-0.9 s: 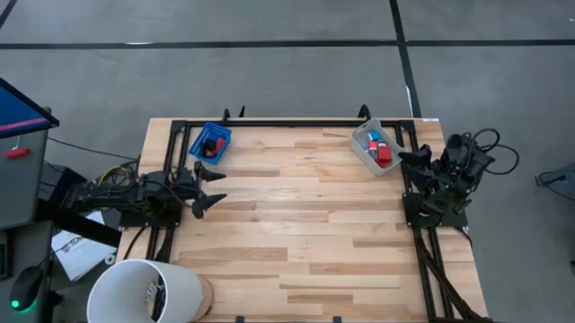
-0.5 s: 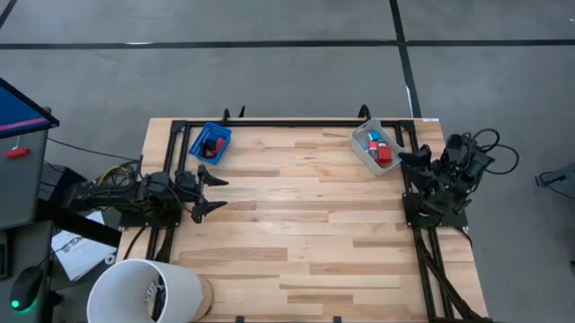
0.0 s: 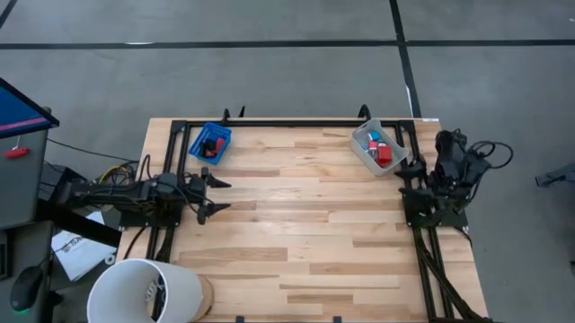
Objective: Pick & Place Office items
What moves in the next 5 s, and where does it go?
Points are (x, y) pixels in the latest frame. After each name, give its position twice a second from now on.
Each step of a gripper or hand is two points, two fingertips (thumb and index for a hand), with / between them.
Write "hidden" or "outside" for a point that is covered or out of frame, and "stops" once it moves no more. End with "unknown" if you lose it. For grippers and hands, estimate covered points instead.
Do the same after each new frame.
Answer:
gloved human hand: outside outside outside outside outside outside outside (7, 287)/(22, 284) (8, 287)/(24, 279) (9, 288)/(25, 274) (10, 288)/(26, 271)
robot's right gripper: (400, 184)/(396, 170) (395, 218)/(387, 203) (375, 221)/(366, 207) (363, 206)/(360, 191) stops

